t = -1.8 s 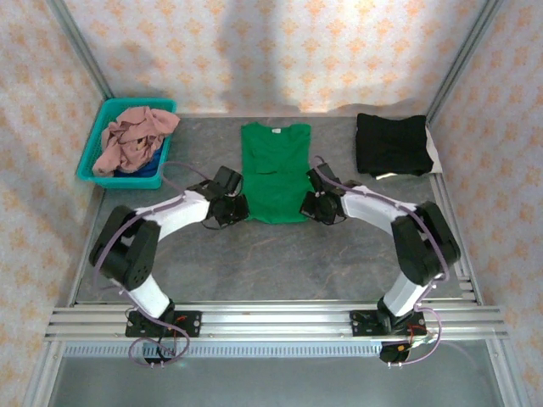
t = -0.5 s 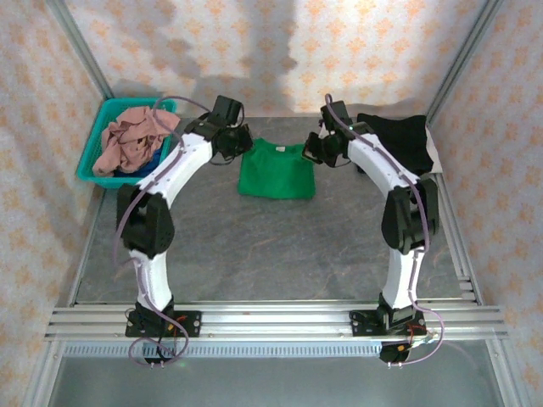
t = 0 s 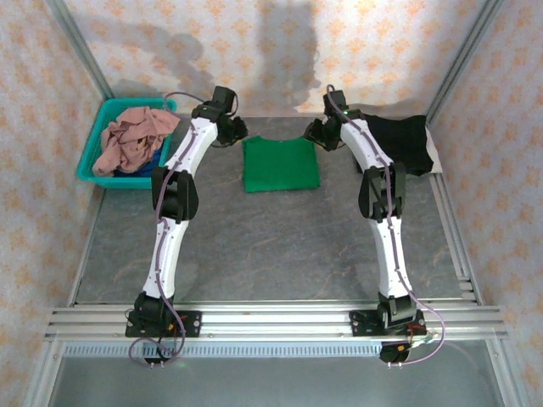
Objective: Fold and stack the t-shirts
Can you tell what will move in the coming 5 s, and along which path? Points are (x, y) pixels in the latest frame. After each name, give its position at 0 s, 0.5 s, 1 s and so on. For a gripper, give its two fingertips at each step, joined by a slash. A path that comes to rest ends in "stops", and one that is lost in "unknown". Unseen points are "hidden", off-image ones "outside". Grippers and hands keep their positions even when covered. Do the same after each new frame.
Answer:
green t-shirt: (281, 165) (281, 165) (294, 180) (298, 188) (301, 195) (303, 201) (304, 203) (304, 203) (304, 203) (288, 207) (278, 220)
robot's left gripper: (239, 138)/(243, 136) (247, 166)/(252, 164) (268, 203)/(271, 202) (250, 170)/(256, 168) (272, 208)/(276, 208) (262, 184)/(269, 181) (265, 180)/(272, 178) (267, 180)/(270, 179) (273, 176)/(273, 176) (265, 165)/(265, 165) (241, 205)/(241, 205)
robot's right gripper: (307, 138)/(317, 144) (301, 149)/(310, 153) (304, 144)/(316, 149) (302, 170)/(315, 174) (315, 180)/(328, 184) (323, 177)/(337, 181) (288, 219)/(304, 215) (296, 230)/(305, 226) (303, 225)/(304, 225) (304, 217)/(304, 217) (286, 249)/(286, 249)

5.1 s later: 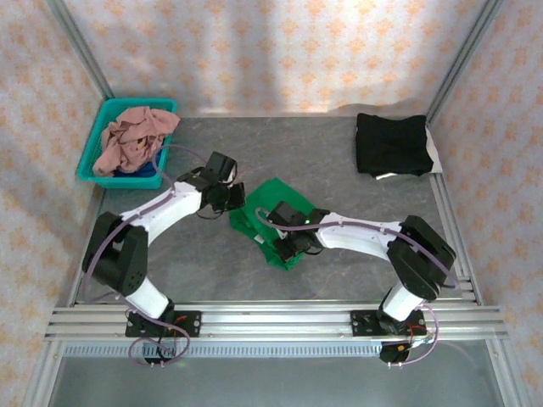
green t-shirt: (276, 222) (271, 233) (270, 229) (275, 223) (282, 217) (279, 219) (285, 221) (295, 217) (296, 217) (298, 218) (329, 194)
robot's left gripper: (241, 202)/(241, 202) (227, 230)/(227, 230) (217, 216)/(225, 213) (242, 221)/(249, 220) (263, 216)/(269, 216) (260, 192)/(268, 191) (255, 219)/(263, 218) (254, 216)/(262, 216) (251, 217)/(259, 216) (251, 216)/(259, 215) (238, 211)/(245, 210)
robot's right gripper: (285, 249)/(285, 249) (279, 269)/(287, 264) (275, 274)/(285, 264) (300, 240)/(313, 231) (304, 234)/(319, 240) (308, 243)/(320, 251) (304, 201)/(316, 207) (314, 202)/(332, 207) (309, 208)/(330, 211) (312, 210)/(321, 211) (328, 191)/(329, 191)

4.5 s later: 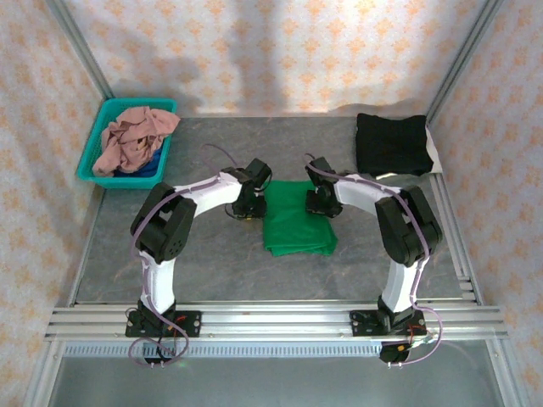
green t-shirt: (298, 218) (329, 194) (361, 171) (393, 148) (397, 148) stops
robot's left gripper: (251, 216)/(259, 215) (239, 211)/(246, 211) (218, 196)/(225, 195) (217, 199)/(224, 198) (216, 199)/(224, 198) (216, 200)/(224, 198) (215, 206)/(223, 205) (213, 205)/(222, 204) (210, 202)/(218, 201) stops
robot's right gripper: (312, 210)/(321, 211) (328, 192)/(328, 192) (369, 120)/(370, 120) (402, 127)/(403, 127) (410, 123)/(419, 124) (415, 133)/(432, 138) (400, 154)/(414, 162) (381, 114)/(401, 124) (373, 129)/(390, 134) (375, 128)/(379, 129) (376, 123)/(376, 123)

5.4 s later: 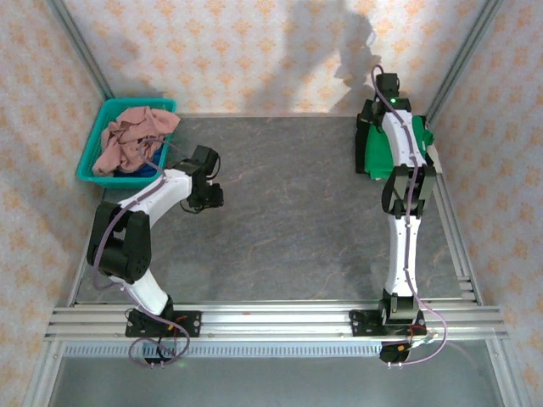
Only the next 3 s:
robot's left gripper: (209, 205)/(217, 204) (208, 205)/(216, 204) (207, 204)/(217, 202) (199, 200)/(223, 195) (163, 193)/(194, 184) (149, 207)/(180, 201) (161, 194)/(191, 190)
robot's right gripper: (372, 117)/(372, 117) (362, 126)/(374, 129) (398, 146)/(409, 153) (398, 148)/(413, 160) (375, 168)/(402, 183) (374, 193)/(402, 204) (374, 187)/(402, 196)

